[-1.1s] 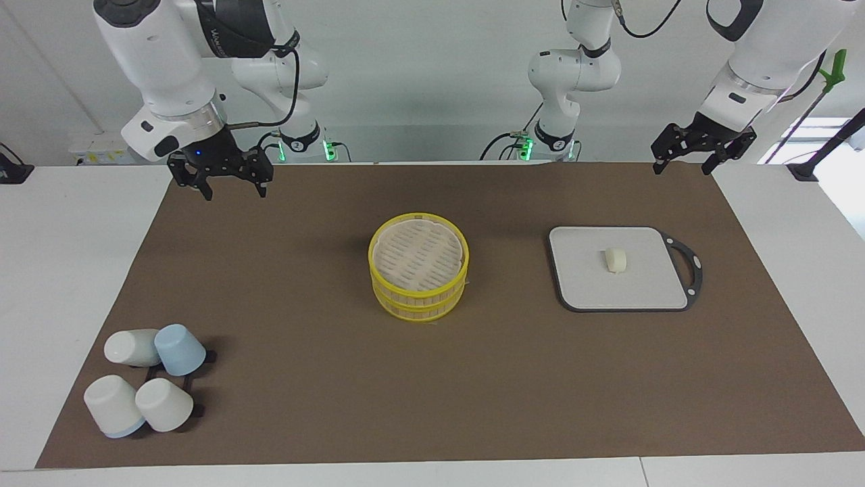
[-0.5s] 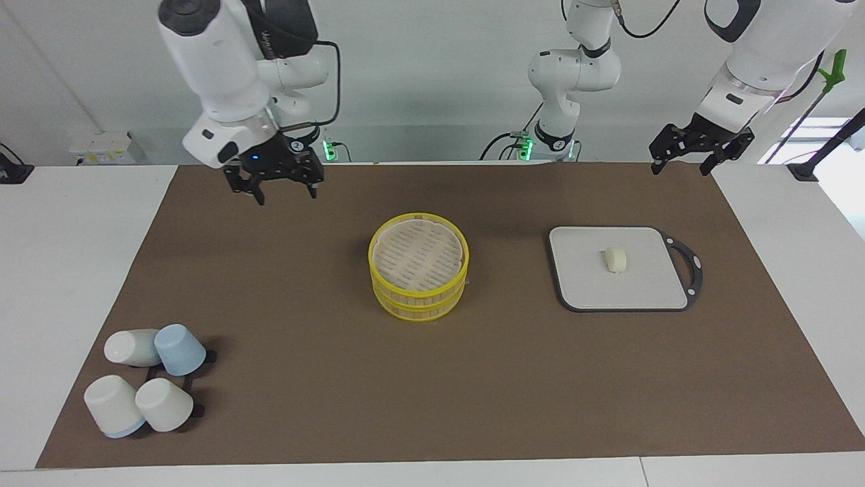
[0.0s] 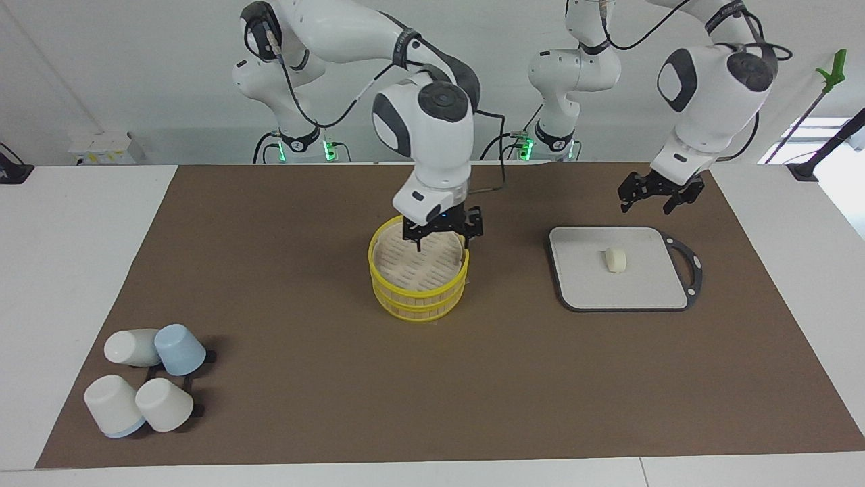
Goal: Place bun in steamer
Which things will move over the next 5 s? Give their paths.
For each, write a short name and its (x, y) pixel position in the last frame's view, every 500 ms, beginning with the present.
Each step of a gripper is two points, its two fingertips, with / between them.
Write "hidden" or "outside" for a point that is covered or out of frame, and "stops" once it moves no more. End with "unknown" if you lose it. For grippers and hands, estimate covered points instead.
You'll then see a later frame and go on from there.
yellow-rimmed steamer lid: (419, 256) (419, 256) (418, 256) (387, 258) (234, 286) (223, 290) (224, 291) (293, 280) (402, 262) (413, 262) (417, 258)
small white bun: (616, 260) (616, 260) (616, 260) (609, 260) (528, 259) (423, 266) (421, 272) hidden hidden hidden hidden
robot's left gripper: (626, 210)/(665, 211) (596, 249)/(630, 251) (598, 258)/(624, 259) (607, 257)/(619, 258) (505, 257)/(518, 255) (411, 269)/(423, 267) (406, 272)/(435, 266) (514, 233)/(551, 223) (634, 203)/(674, 201) (643, 197)/(686, 197) (649, 191)/(693, 191)
robot's right gripper: (420, 249)/(463, 247) (446, 257)/(485, 254) (450, 258)/(472, 256) (444, 253)/(448, 253) (284, 266)/(288, 265) (280, 267)/(285, 265) (281, 267)/(285, 266) (367, 263)/(371, 262) (446, 259)/(449, 259) (461, 255)/(465, 254) (463, 253)/(467, 252)

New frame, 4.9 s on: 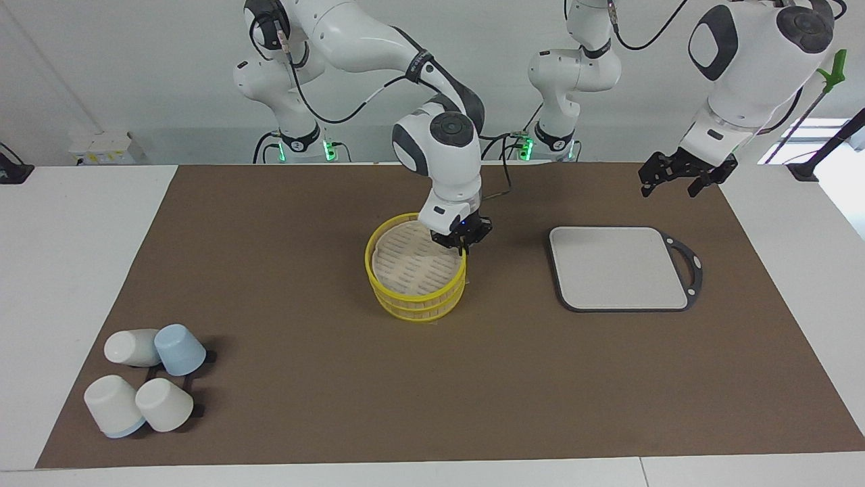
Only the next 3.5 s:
robot's right gripper: (462, 254)/(465, 253) (463, 253)/(468, 252) (442, 254)/(477, 248) (269, 233)/(315, 228) (223, 226)/(271, 220) (217, 198)/(267, 191) stops

